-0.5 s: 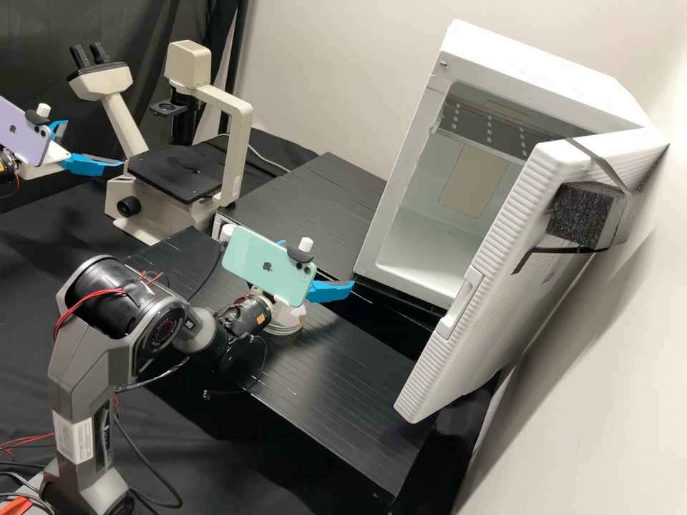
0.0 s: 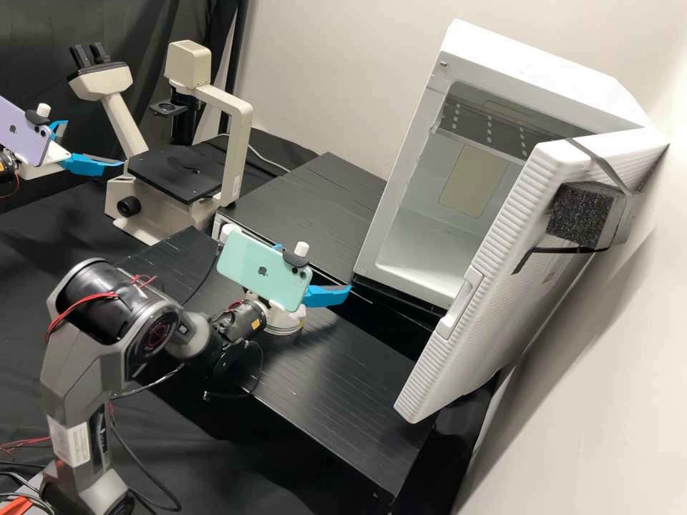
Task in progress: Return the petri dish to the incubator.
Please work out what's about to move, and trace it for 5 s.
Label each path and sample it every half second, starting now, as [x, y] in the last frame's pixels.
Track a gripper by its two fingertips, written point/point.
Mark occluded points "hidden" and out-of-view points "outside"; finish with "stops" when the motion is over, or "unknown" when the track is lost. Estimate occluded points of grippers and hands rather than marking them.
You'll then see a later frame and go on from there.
robot's right gripper: [349, 291]/[281, 250] [307, 309]/[231, 263] [311, 333]/[242, 279] [301, 344]/[235, 293] [308, 347]/[242, 297] [308, 352]/[243, 303] [310, 349]/[243, 301] [306, 330]/[266, 304] [296, 327]/[255, 302] stops

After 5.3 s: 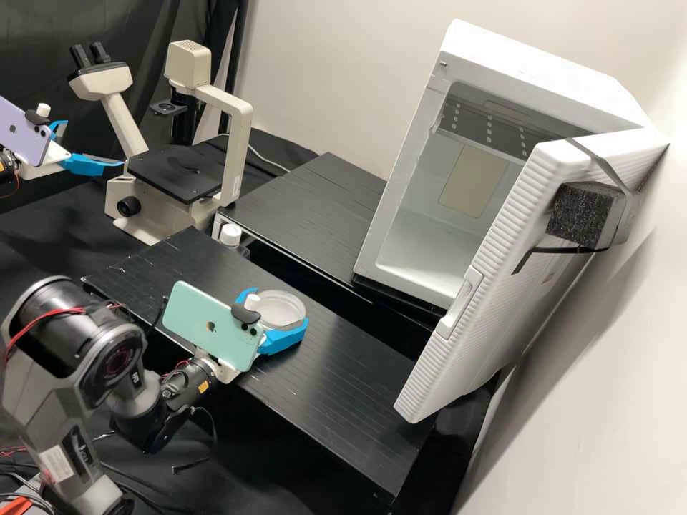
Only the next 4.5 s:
clear petri dish: [279, 311] [349, 294] [419, 277] [441, 264] [449, 257] stops
robot's right gripper: [300, 324]/[258, 298] [371, 318]/[332, 286] [445, 289]/[407, 258] [475, 275]/[438, 245] [468, 269]/[432, 243] [473, 271]/[437, 245] [483, 284]/[422, 239] [482, 284]/[421, 241] [477, 292]/[415, 244] [448, 297]/[383, 238]

